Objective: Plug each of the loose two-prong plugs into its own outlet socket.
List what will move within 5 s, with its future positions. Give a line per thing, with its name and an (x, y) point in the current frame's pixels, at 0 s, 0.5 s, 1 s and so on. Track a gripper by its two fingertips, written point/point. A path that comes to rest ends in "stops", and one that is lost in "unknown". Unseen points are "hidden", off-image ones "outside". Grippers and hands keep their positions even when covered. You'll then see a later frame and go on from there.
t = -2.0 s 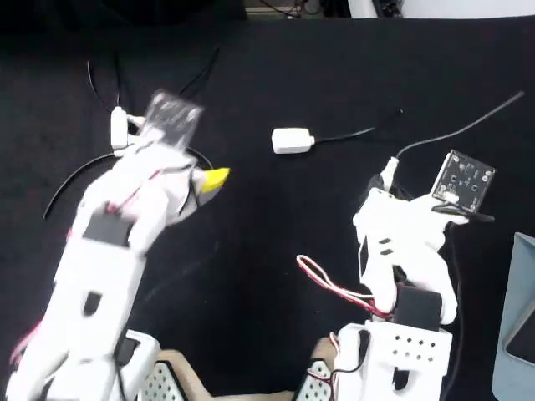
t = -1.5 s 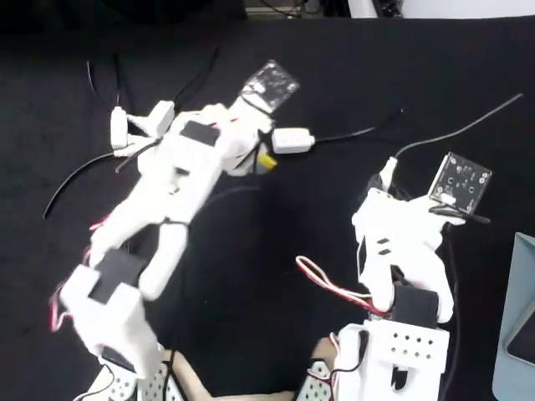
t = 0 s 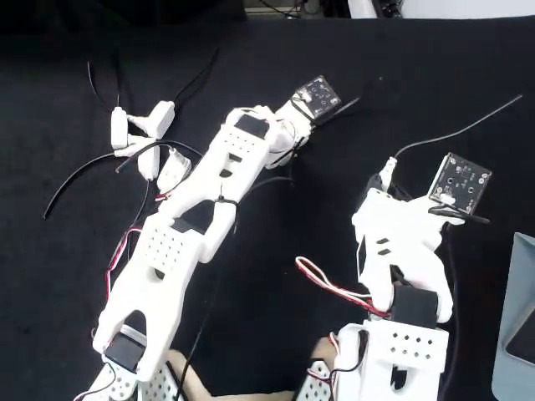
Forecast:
white outlet socket with black cord: hidden hidden hidden (209, 181) (205, 214) (204, 226) stops
white two-prong plug with black cord: (387, 176) (382, 177) (378, 177) (373, 177) (364, 179) (332, 191) (284, 209) (237, 227) (224, 235) (211, 242) (201, 247)
left gripper: (283, 134)/(293, 154) (256, 146)/(270, 163) (230, 157)/(247, 173) (204, 168)/(224, 183) (200, 204)/(217, 224) (178, 213)/(201, 232) (146, 205)/(180, 216) (113, 196)/(159, 201) (125, 203)/(170, 209) (137, 211)/(182, 216) (148, 217)/(191, 222)
right gripper: (375, 175)/(393, 183) (371, 176)/(388, 183) (367, 177)/(384, 183) (363, 178)/(380, 184) (354, 180)/(371, 186) (323, 194)/(339, 196) (276, 215)/(292, 211) (229, 236)/(245, 227) (216, 242)/(231, 233) (204, 249)/(218, 239) (195, 254)/(208, 243)

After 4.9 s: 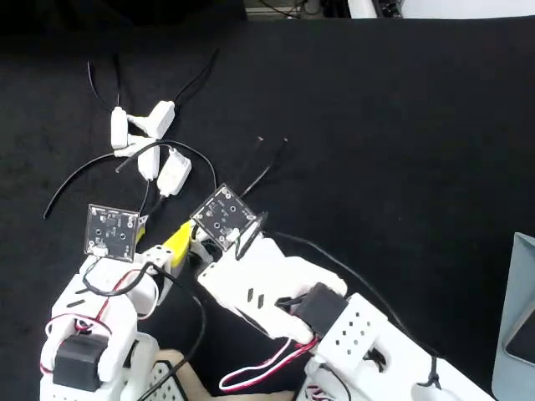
left gripper: (147, 216)/(191, 221) (151, 219)/(195, 226) (139, 216)/(181, 218) (88, 216)/(127, 201) stops
right gripper: (194, 255)/(207, 244) (198, 252)/(210, 240) (199, 246)/(211, 235) (187, 236)/(201, 227) (196, 229)/(208, 220) (195, 228)/(207, 219) (194, 228)/(207, 219) (197, 228)/(209, 219) (198, 228)/(210, 219) (194, 220)/(207, 210) (183, 204)/(198, 193)

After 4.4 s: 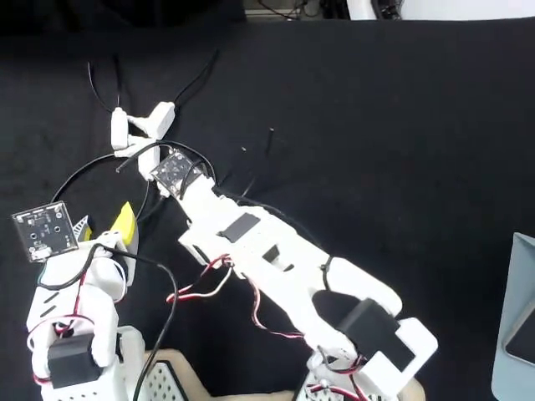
left gripper: (88, 216)/(128, 201) (88, 216)/(128, 202) (89, 216)/(128, 203) (88, 219)/(113, 210) (88, 221)/(98, 217) (94, 220)/(100, 218) (99, 219)/(106, 217) (113, 223)/(120, 221) (120, 237)/(127, 236) (122, 258)/(129, 257) (122, 258)/(129, 257)
right gripper: (196, 223)/(209, 214) (185, 207)/(200, 197) (174, 191)/(191, 180) (214, 205)/(227, 196) (254, 219)/(264, 213) (282, 226)/(291, 222) (287, 228)/(296, 224) (288, 235)/(297, 231) (293, 252)/(302, 249) (301, 276)/(309, 272) (301, 276)/(309, 272)

